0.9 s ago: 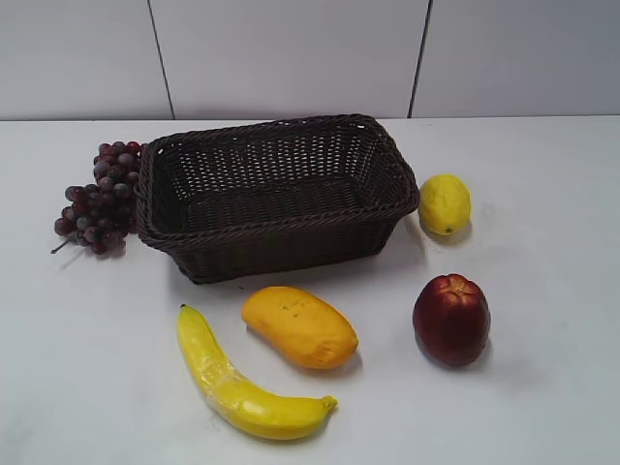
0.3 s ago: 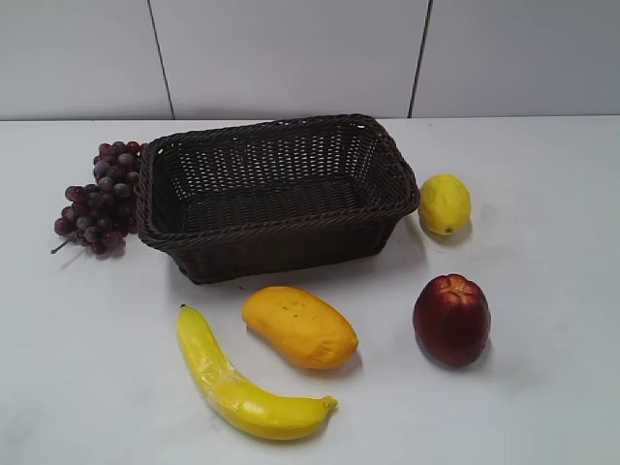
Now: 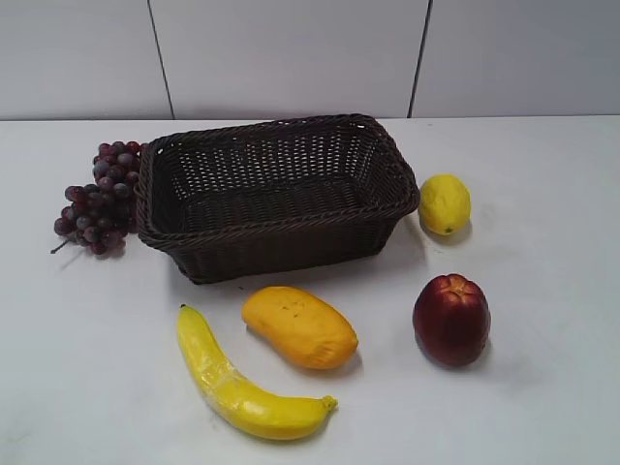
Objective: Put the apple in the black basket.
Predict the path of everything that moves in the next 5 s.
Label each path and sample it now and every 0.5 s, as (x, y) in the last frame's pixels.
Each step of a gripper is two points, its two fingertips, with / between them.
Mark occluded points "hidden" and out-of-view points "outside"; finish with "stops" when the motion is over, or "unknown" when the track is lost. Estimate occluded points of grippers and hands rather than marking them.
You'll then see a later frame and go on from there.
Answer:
dark red apple: (451, 320) (451, 320) (451, 320) (451, 320) (451, 320) (451, 320) (445, 321) (447, 314) (450, 288) (441, 205) (372, 128)
robot's right gripper: outside outside outside outside (490, 274)/(550, 264) (439, 309)/(495, 295) (425, 319)/(479, 307) (420, 309)/(471, 298) (439, 300)/(491, 286) (427, 179)/(481, 165) (353, 111)/(401, 103)

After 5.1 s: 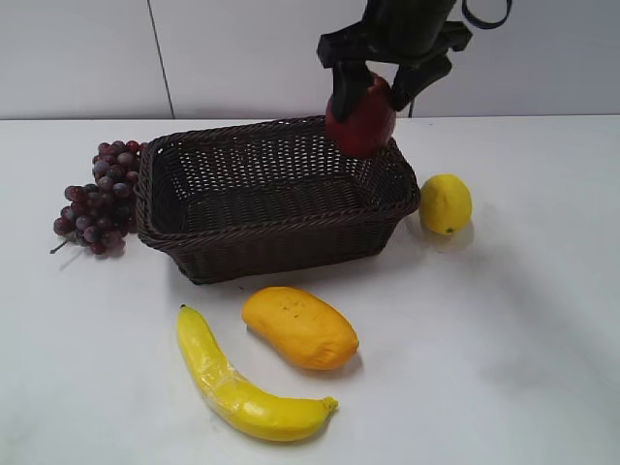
dark red apple: (360, 115) (299, 156) (295, 190) stops
robot's right gripper: (341, 115)/(389, 107) (282, 156)/(324, 146) (281, 195)/(321, 182) (273, 194)/(319, 180) (258, 108)/(308, 98) (389, 44)/(441, 40) (540, 79)/(600, 76) (605, 158)/outside outside outside outside

